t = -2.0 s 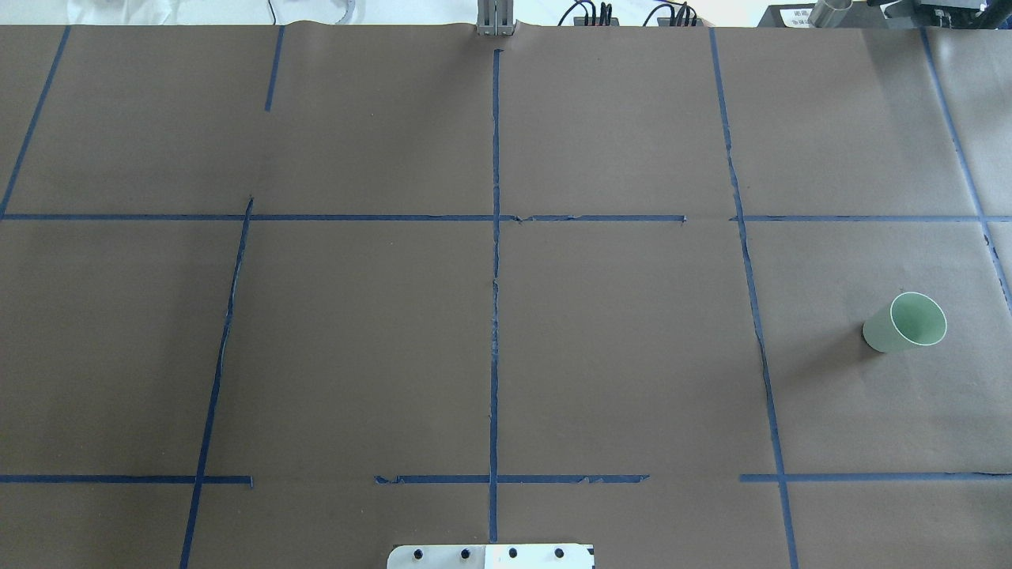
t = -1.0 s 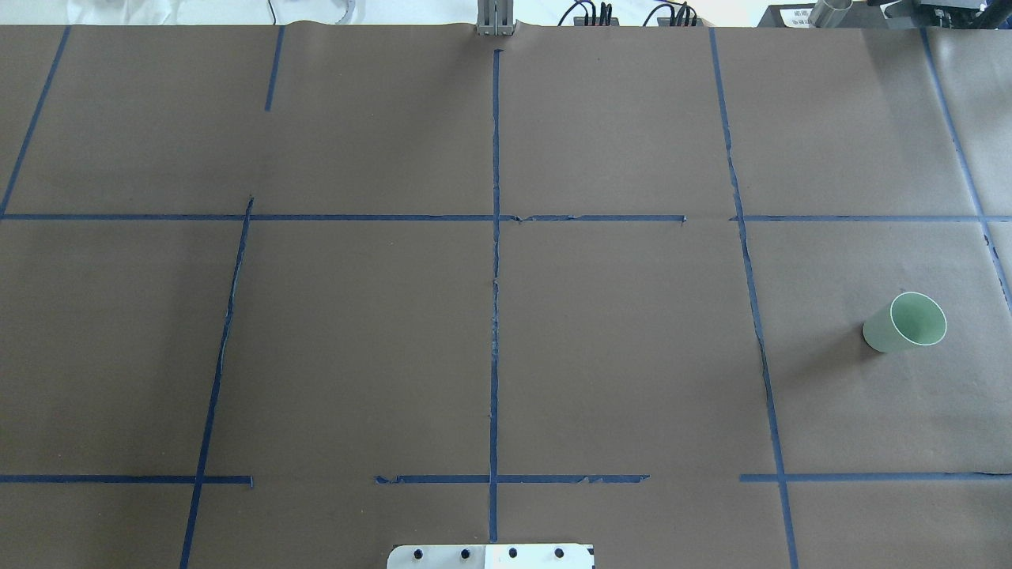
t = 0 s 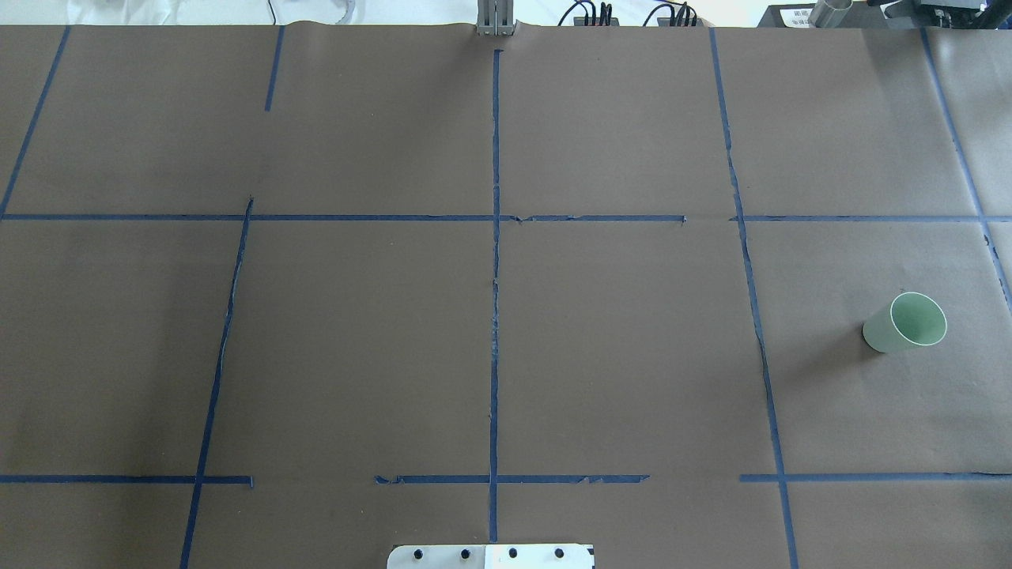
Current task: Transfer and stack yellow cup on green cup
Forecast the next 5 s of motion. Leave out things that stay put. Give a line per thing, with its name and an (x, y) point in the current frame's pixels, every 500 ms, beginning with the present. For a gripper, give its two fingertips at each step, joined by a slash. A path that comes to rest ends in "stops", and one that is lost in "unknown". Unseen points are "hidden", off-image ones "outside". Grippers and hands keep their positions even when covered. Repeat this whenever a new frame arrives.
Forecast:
robot's left gripper: outside outside outside/(47, 310) outside/(43, 328) outside outside outside outside outside outside outside

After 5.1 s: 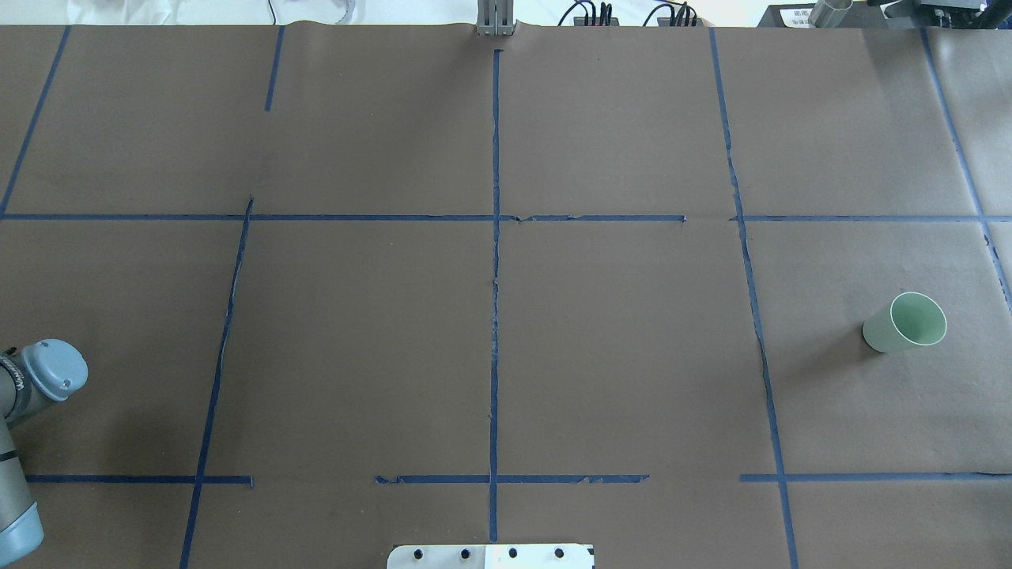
robot's left gripper: outside outside outside outside outside outside outside outside outside outside (69, 143)/(117, 126)

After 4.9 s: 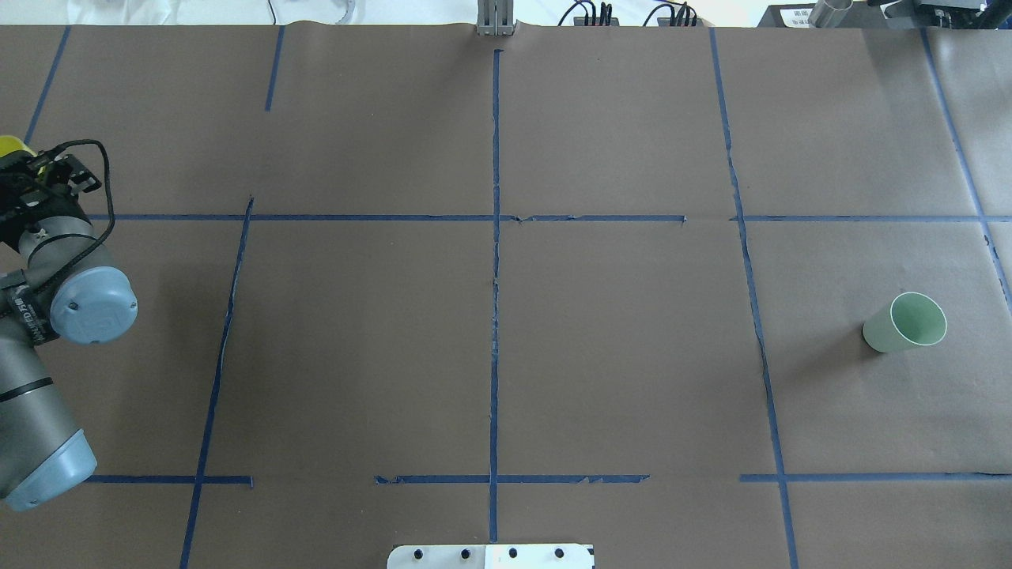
yellow cup: (11, 160) (185, 113) (298, 123) (418, 167) (450, 209) (462, 229) (470, 256) (477, 269) (486, 281) (491, 285) (496, 290)
robot's left gripper: (44, 154)/(92, 135) (192, 119)/(239, 113) (332, 132)/(375, 142) (417, 159)/(453, 188) (454, 201)/(484, 235) (467, 221)/(496, 256) (473, 246)/(505, 280) (481, 254)/(511, 292) (489, 266)/(518, 306) (495, 271)/(524, 312) (498, 272)/(528, 312)
robot's right gripper: outside outside outside (920, 228)/(969, 214) (807, 198)/(860, 193) (658, 228)/(720, 234) (571, 267)/(642, 272) (524, 266)/(596, 274) (495, 254)/(566, 264) (489, 254)/(554, 264) (485, 265)/(547, 273)

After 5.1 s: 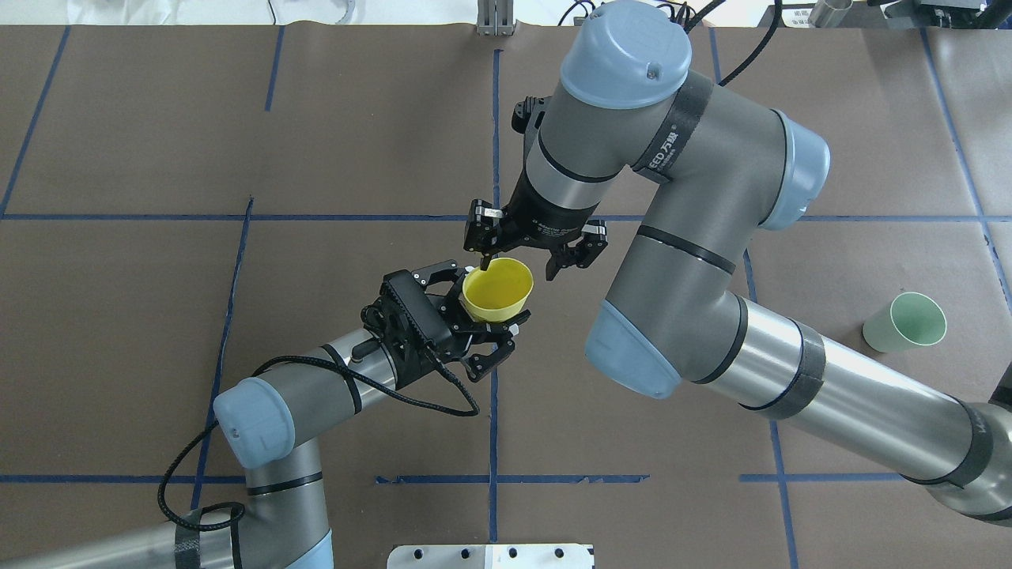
yellow cup: (496, 291) (497, 289) (500, 289) (500, 288) (501, 287) (504, 285) (510, 282) (562, 261) (651, 226) (765, 232) (884, 256)
robot's left gripper: (499, 271)/(528, 312) (498, 271)/(528, 312) (502, 270)/(532, 310) (502, 267)/(533, 308) (503, 265)/(534, 306) (507, 262)/(540, 306) stops
robot's right gripper: (485, 266)/(546, 274) (493, 254)/(552, 262) (494, 269)/(552, 276) (496, 279)/(554, 285) (512, 283)/(531, 285) (517, 283)/(532, 285) (540, 282)/(543, 283) (565, 262)/(568, 262) (666, 229)/(669, 230) (809, 240)/(812, 242) (952, 264)/(955, 265)

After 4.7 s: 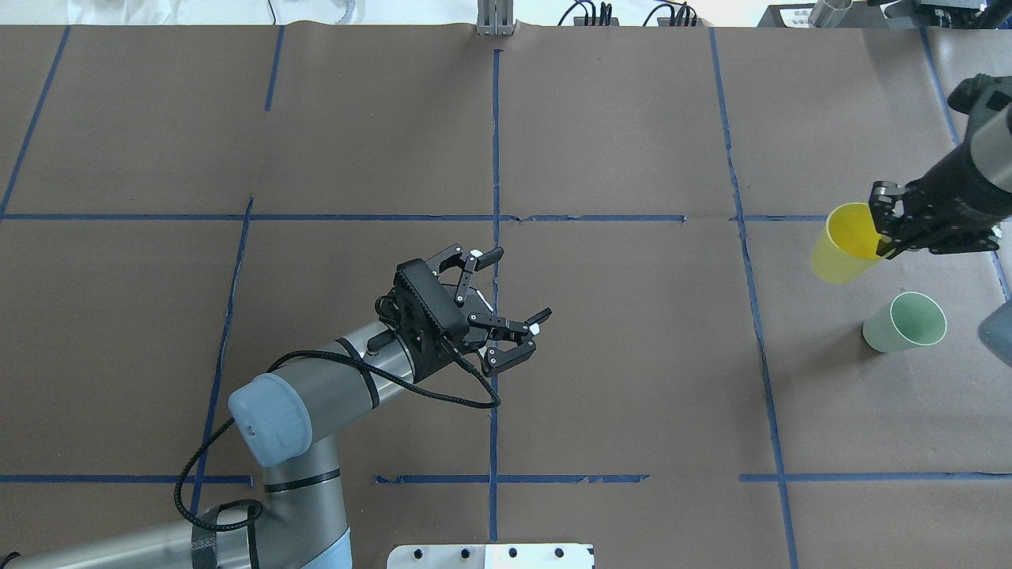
yellow cup: (849, 242) (916, 269) (959, 293) (948, 295) (943, 293) (933, 304) (920, 318) stops
robot's left gripper: (505, 255)/(549, 311) (490, 236)/(535, 289) (437, 170)/(484, 216) (420, 173)/(465, 215) (421, 174)/(466, 217) (423, 174)/(467, 217) (416, 169)/(461, 211) (325, 126)/(371, 162) (180, 103)/(237, 133) outside/(49, 118) outside
robot's right gripper: (883, 250)/(886, 252) (985, 279)/(988, 280) (992, 303)/(995, 304) (975, 297)/(978, 297) (974, 298)/(977, 299) (970, 301)/(973, 301) (955, 301)/(979, 307) (947, 282)/outside (989, 255)/outside outside outside

